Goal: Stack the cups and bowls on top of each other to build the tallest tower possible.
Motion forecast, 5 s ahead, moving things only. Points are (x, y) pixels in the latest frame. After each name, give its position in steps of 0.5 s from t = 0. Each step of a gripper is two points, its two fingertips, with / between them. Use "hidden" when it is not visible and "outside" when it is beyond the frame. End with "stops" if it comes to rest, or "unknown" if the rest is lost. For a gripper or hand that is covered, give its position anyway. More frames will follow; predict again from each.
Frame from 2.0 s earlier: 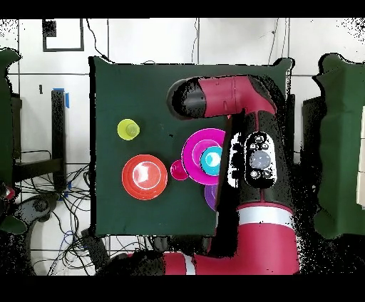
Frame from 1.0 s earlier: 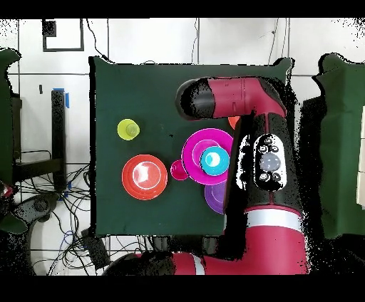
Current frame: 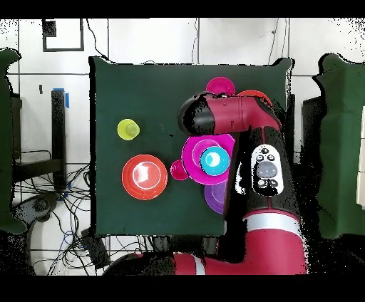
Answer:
gripper: (210, 97)/(221, 96) (211, 104)/(223, 103) (218, 106)/(230, 105) (224, 104)/(236, 104) (220, 100)/(233, 99) (216, 97)/(228, 97) (210, 92)/(223, 92) (201, 86)/(214, 86) (211, 75)/(224, 75) (222, 69)/(235, 69) (219, 72)/(231, 72)

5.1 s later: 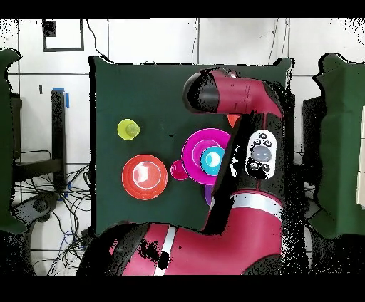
gripper: (218, 72)/(230, 73) (216, 70)/(228, 71) (211, 69)/(224, 70) (206, 68)/(218, 69) (205, 70)/(217, 71) (204, 74)/(215, 76) (204, 75)/(216, 77) (204, 76)/(215, 77) (204, 78)/(215, 78) (205, 76)/(216, 77) (206, 75)/(217, 75)

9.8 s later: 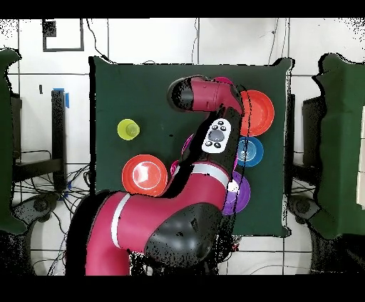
gripper: (205, 81)/(215, 82) (202, 87)/(212, 88) (201, 89)/(211, 90) (205, 89)/(215, 91) (205, 90)/(215, 91) (206, 92)/(216, 94) (206, 93)/(216, 95) (207, 94)/(213, 95) (213, 92)/(213, 92) stops

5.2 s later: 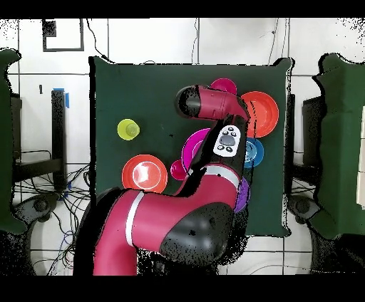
gripper: (211, 91)/(211, 91) (209, 90)/(209, 90) (206, 86)/(206, 86) (207, 86)/(207, 86) (210, 85)/(210, 85) (215, 86)/(215, 86) (211, 95)/(211, 95) (211, 102)/(211, 102) (216, 111)/(216, 111) (216, 126)/(216, 126) (217, 134)/(217, 134)

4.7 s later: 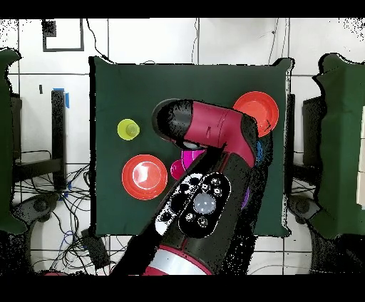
gripper: (216, 132)/(216, 132) (217, 134)/(217, 134) (217, 131)/(217, 131) (217, 129)/(217, 129) (216, 131)/(216, 131) (214, 135)/(214, 135) (213, 139)/(213, 139) (211, 138)/(211, 138) (209, 136)/(209, 136) (208, 137)/(208, 137) (208, 139)/(208, 139)

